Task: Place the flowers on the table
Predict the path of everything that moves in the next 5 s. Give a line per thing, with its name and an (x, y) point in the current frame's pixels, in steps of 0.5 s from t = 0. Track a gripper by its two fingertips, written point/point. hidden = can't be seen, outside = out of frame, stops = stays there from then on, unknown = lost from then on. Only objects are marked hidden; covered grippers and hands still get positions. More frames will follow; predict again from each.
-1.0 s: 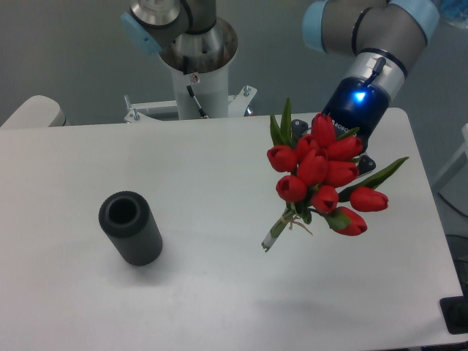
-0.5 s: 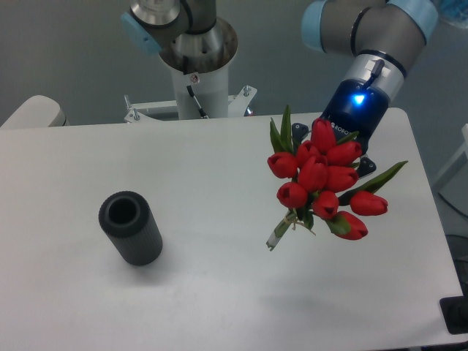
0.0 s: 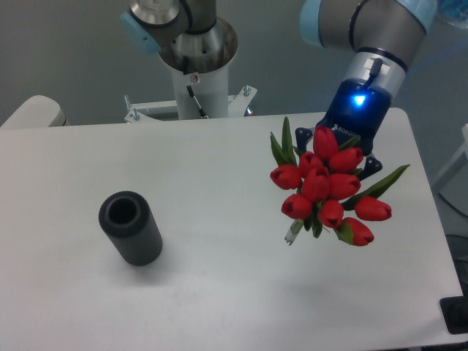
red tulip bouquet: (328, 187) (312, 206) (291, 215) (279, 216) (296, 223) (309, 227) (297, 237) (287, 245) (285, 250) stops
gripper: (316, 207)/(306, 202) (312, 216)/(302, 212) (302, 214)/(294, 210) (294, 208)/(288, 203) (309, 214)/(301, 212) (325, 211)/(317, 209) (307, 224)/(301, 222) (298, 228)/(292, 226) (304, 234)/(278, 223) (324, 240)/(287, 227) (334, 240)/(293, 219)

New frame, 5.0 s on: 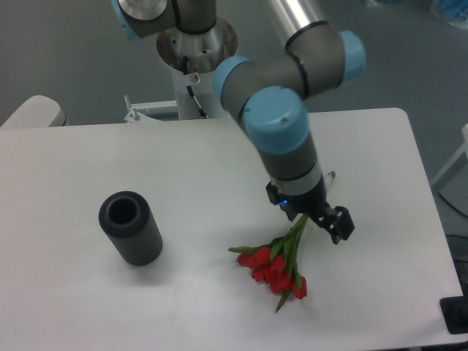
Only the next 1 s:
gripper: (334, 240)/(293, 219) (364, 217)/(322, 190) (388, 198)/(349, 167)

